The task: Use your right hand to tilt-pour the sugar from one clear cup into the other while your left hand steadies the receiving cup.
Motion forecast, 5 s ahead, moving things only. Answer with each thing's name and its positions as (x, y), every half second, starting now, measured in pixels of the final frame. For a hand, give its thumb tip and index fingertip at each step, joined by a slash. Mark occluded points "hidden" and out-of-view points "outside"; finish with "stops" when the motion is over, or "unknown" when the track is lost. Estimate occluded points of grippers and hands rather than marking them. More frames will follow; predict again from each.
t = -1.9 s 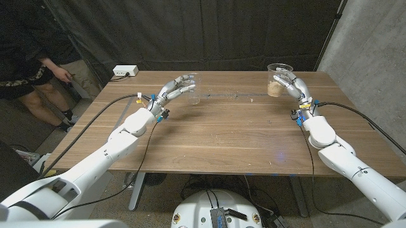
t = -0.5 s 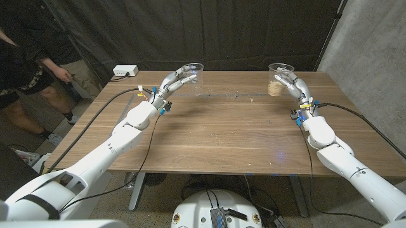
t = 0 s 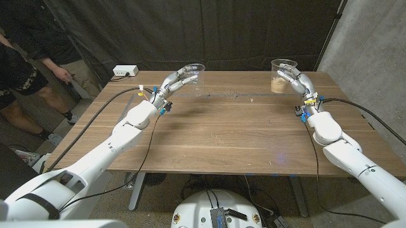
clear plastic cup: (196, 79) (197, 80) (197, 81) (197, 81) (198, 82) (199, 83) (200, 83) (202, 85) stops
clear plastic cup: (282, 75) (282, 71) (282, 66) (283, 59) (283, 51) (283, 45) (280, 40) (273, 36) (263, 37) (254, 41) (250, 45)
light brown sugar: (278, 85) (279, 81) (280, 76) (280, 69) (281, 62) (281, 56) (279, 52) (273, 48) (264, 49) (257, 53) (254, 56)
left robot hand: (197, 77)/(194, 68) (199, 77)/(196, 69) (198, 78)/(196, 69) (198, 79)/(196, 70) (199, 79)/(197, 71) (200, 80)/(198, 71) (202, 81)/(200, 72) (204, 82)/(202, 73) stops
right robot hand: (277, 72)/(280, 65) (277, 66)/(280, 60) (278, 61)/(280, 54) (277, 55)/(280, 47) (278, 47)/(279, 39) (277, 40)/(279, 32) (274, 36)/(275, 28) (267, 32)/(267, 24) (258, 33)/(256, 26) (249, 39)/(247, 32) (245, 44)/(243, 37)

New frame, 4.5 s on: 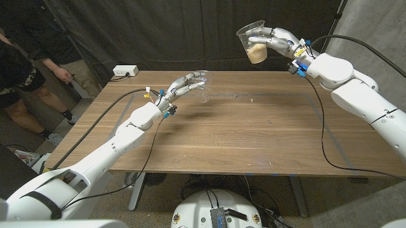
clear plastic cup: (203, 85) (203, 86) (203, 86) (205, 86) (207, 87) (208, 87) (209, 88) stops
clear plastic cup: (253, 42) (250, 45) (247, 49) (244, 52) (239, 56) (235, 59) (233, 62) (231, 64) (229, 67) (229, 69) (230, 71)
light brown sugar: (257, 53) (254, 57) (252, 60) (249, 63) (246, 66) (242, 69) (241, 70) (239, 72) (237, 74) stops
left robot hand: (204, 83)/(203, 74) (205, 83)/(204, 74) (205, 83)/(204, 74) (206, 84)/(206, 74) (208, 85)/(208, 75) (209, 85)/(209, 75) (209, 85)/(210, 76) (209, 85)/(210, 76) (210, 85)/(211, 76) (211, 86)/(212, 77) (213, 87)/(215, 78)
right robot hand: (249, 39)/(246, 33) (245, 44)/(242, 37) (242, 49)/(239, 42) (239, 52)/(235, 46) (234, 56)/(231, 50) (229, 61)/(226, 54) (227, 64)/(224, 57) (225, 67)/(222, 60) (224, 69)/(220, 63) (224, 72)/(220, 65) (224, 74)/(221, 68)

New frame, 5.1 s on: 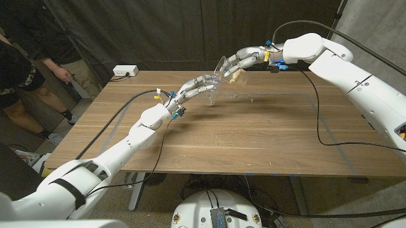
clear plastic cup: (212, 89) (213, 91) (215, 94) stops
left robot hand: (214, 87)/(215, 78) (215, 89)/(216, 80) (217, 92)/(218, 82) (218, 93)/(219, 83) (218, 94)/(219, 83) stops
right robot hand: (225, 75)/(221, 68) (225, 76)/(222, 69) (226, 77)/(222, 71) (226, 77)/(223, 71) (227, 77)/(224, 70) (227, 77)/(224, 70) (228, 77)/(225, 70) (228, 78)/(225, 70) (229, 78)/(226, 70) stops

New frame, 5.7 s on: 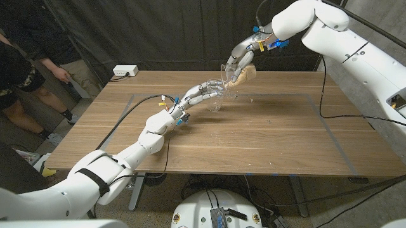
clear plastic cup: (217, 94) (217, 94) (217, 94) (218, 94) (219, 94) (221, 94) (223, 95) (226, 96) stops
clear plastic cup: (238, 75) (239, 75) (239, 75) (240, 76) (242, 76) (243, 76) stops
light brown sugar: (244, 75) (244, 76) (244, 76) (241, 78) (236, 84) (233, 88) (231, 91) (233, 92) (231, 95) (226, 101) (224, 105)
left robot hand: (221, 93)/(222, 82) (221, 93)/(222, 82) (221, 93)/(222, 82) (221, 93)/(222, 82) (221, 93)/(223, 83) (223, 93)/(225, 83) (225, 94)/(227, 83) (228, 95)/(230, 85) stops
right robot hand: (233, 82)/(227, 73) (234, 82)/(228, 74) (235, 82)/(228, 74) (236, 82)/(229, 75) (238, 83)/(230, 75) (239, 84)/(231, 76) (240, 84)/(232, 76) stops

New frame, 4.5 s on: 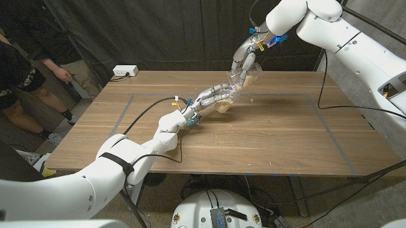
clear plastic cup: (227, 97) (227, 97) (227, 97) (228, 97) (227, 97) (225, 94) (224, 92) (223, 92) (221, 90) (218, 88) (214, 85)
clear plastic cup: (245, 77) (245, 78) (246, 78) (247, 75) (247, 70) (247, 66) (248, 63) (250, 61) (252, 61) (255, 61) (256, 60)
light brown sugar: (225, 101) (223, 105) (223, 105) (224, 105) (223, 104) (221, 103) (220, 101) (219, 100) (217, 99) (215, 96) (212, 94)
left robot hand: (229, 96)/(230, 86) (229, 96)/(230, 86) (229, 96)/(230, 86) (229, 96)/(231, 86) (228, 95)/(231, 85) (227, 94)/(230, 83) (225, 92)/(229, 82) (223, 92)/(228, 81) (221, 89)/(226, 79) (218, 87)/(223, 76) (214, 85)/(218, 75)
right robot hand: (241, 85)/(233, 77) (242, 85)/(233, 78) (243, 85)/(234, 78) (244, 83)/(235, 75) (242, 78)/(235, 69) (241, 73)/(236, 64) (240, 71)/(237, 62) (241, 68)/(239, 59) (243, 67)/(242, 58) (244, 66)/(245, 57) (245, 65)/(248, 55)

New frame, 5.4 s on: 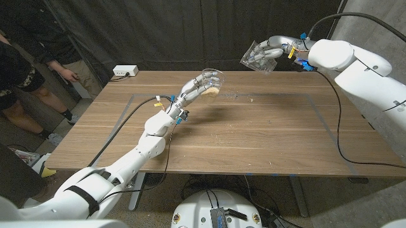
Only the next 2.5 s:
clear plastic cup: (211, 83) (208, 81) (205, 78) (202, 76) (199, 74) (196, 72)
clear plastic cup: (258, 58) (260, 58) (261, 57) (263, 57) (267, 58) (271, 60)
light brown sugar: (209, 92) (206, 90) (203, 87) (200, 85) (198, 83) (195, 81)
left robot hand: (212, 84)/(216, 73) (207, 82)/(212, 71) (203, 81)/(208, 69) (199, 79)/(204, 67) (197, 75)/(201, 64) (196, 72)/(199, 61)
right robot hand: (248, 61)/(251, 53) (250, 59)/(254, 51) (253, 58)/(256, 50) (255, 56)/(260, 49) (260, 56)/(264, 49) (265, 55)/(268, 49)
human hand: (79, 77)/(78, 82) (78, 77)/(78, 82) (78, 77)/(78, 82) (79, 76)/(78, 81) (84, 76)/(83, 80) (89, 75)/(88, 79)

